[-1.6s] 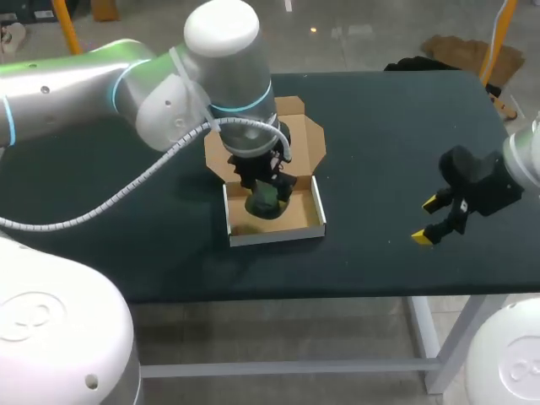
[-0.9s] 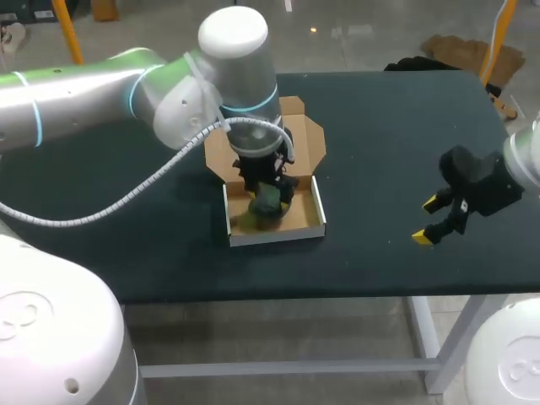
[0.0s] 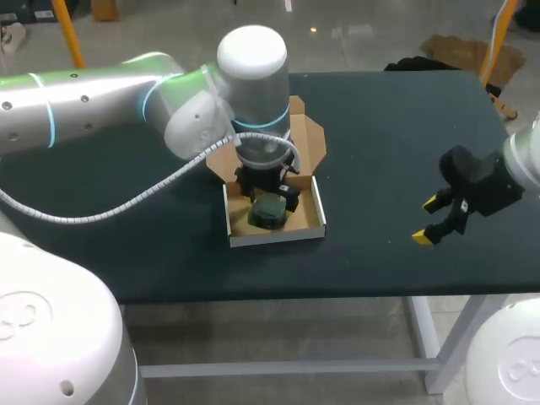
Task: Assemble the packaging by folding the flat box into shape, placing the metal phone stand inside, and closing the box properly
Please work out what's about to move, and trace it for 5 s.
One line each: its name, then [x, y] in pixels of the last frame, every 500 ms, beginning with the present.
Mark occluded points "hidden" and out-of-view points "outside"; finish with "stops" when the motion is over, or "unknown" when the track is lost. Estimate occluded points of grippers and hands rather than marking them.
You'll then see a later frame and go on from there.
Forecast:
dark metal phone stand: [268, 210] [269, 210] [269, 209] [269, 209] [269, 209] [269, 209] [269, 209] [271, 216] [273, 225] [272, 231] [272, 231]
white and brown cardboard box: [267, 173] [267, 173] [267, 173] [267, 173] [267, 173] [267, 173] [267, 173] [272, 178] [275, 185] [274, 192] [274, 192]
robot's left gripper: [270, 203] [266, 197] [266, 192] [265, 192] [263, 196] [270, 209] [275, 222] [277, 238] [276, 251] [276, 257] [281, 235]

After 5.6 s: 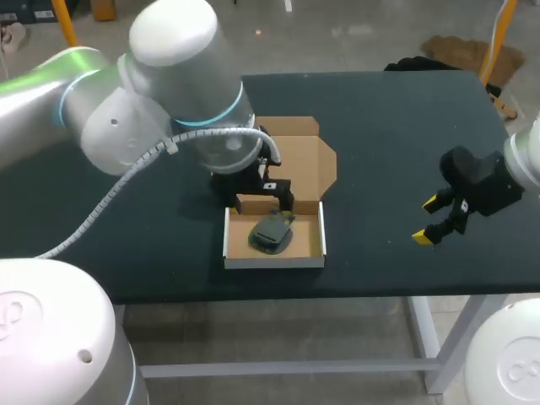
robot's left gripper: [260, 208] [233, 186] [224, 190] [210, 188] [196, 176] [189, 165] [189, 160] [191, 159] [206, 161] [221, 164] [229, 166]
robot's right gripper: [426, 221] [426, 221] [426, 221] [415, 202] [406, 180] [397, 160] [387, 148] [376, 139] [369, 136] [367, 133] [366, 131]

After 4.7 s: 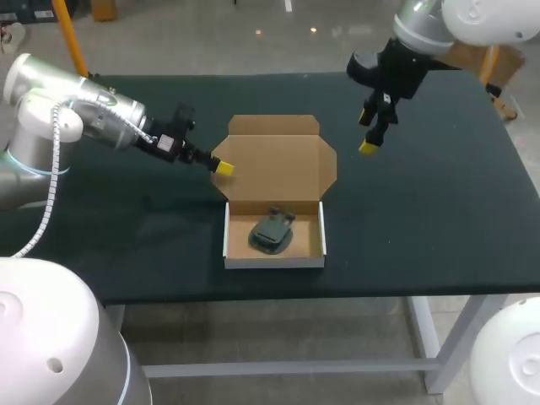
robot's left gripper: [225, 167] [229, 166] [232, 166] [232, 166] [232, 168] [233, 169] [233, 169] [229, 174] stops
robot's right gripper: [366, 132] [366, 131] [366, 130] [365, 130] [363, 129] [363, 128] [355, 120] [350, 118] stops

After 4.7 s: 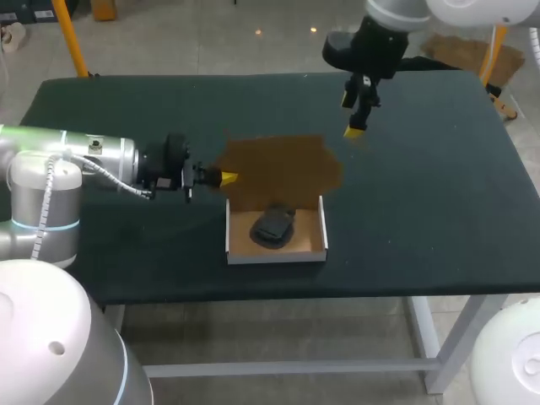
robot's right gripper: [350, 116] [348, 115] [344, 115] [335, 104] [303, 104] [283, 114] [278, 131] [280, 141] [280, 148] stops

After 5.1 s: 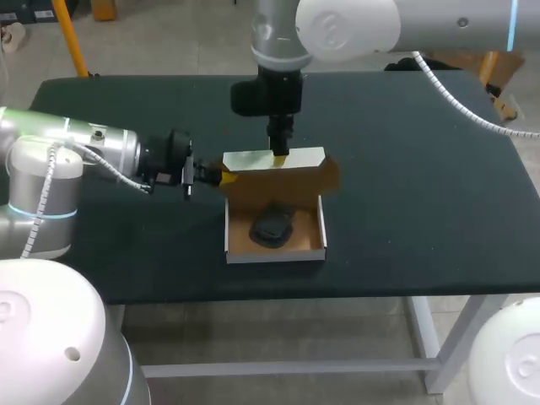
white and brown cardboard box: [275, 205] [275, 205] [275, 205] [275, 205] [275, 205] [274, 206] [274, 208] [273, 211] [273, 217] [273, 224] [273, 226]
robot's left gripper: [230, 174] [230, 174] [229, 175] [230, 174] [230, 174] [230, 175] [227, 179] [226, 184] [226, 190] [227, 195] [228, 197]
robot's right gripper: [277, 151] [276, 153] [275, 152] [280, 133] [289, 121] [292, 118] [299, 118] [306, 124] [310, 131] [312, 138] [313, 140]

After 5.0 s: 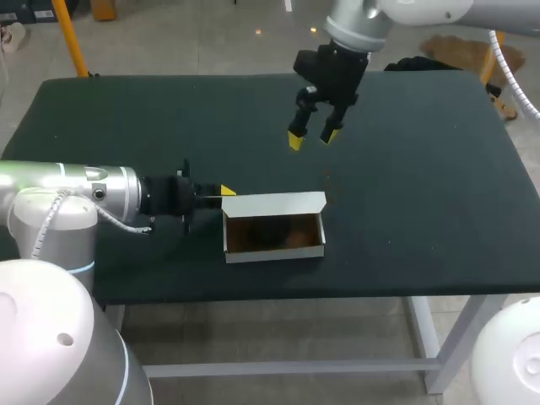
robot's left gripper: [228, 197] [228, 198] [228, 205] [228, 207] [228, 207] [229, 209] [230, 211] [229, 211] [229, 213] [222, 213] [208, 216]
robot's right gripper: [313, 140] [315, 143] [323, 152] [326, 162] [330, 167] [329, 190] [330, 197] [330, 201] stops

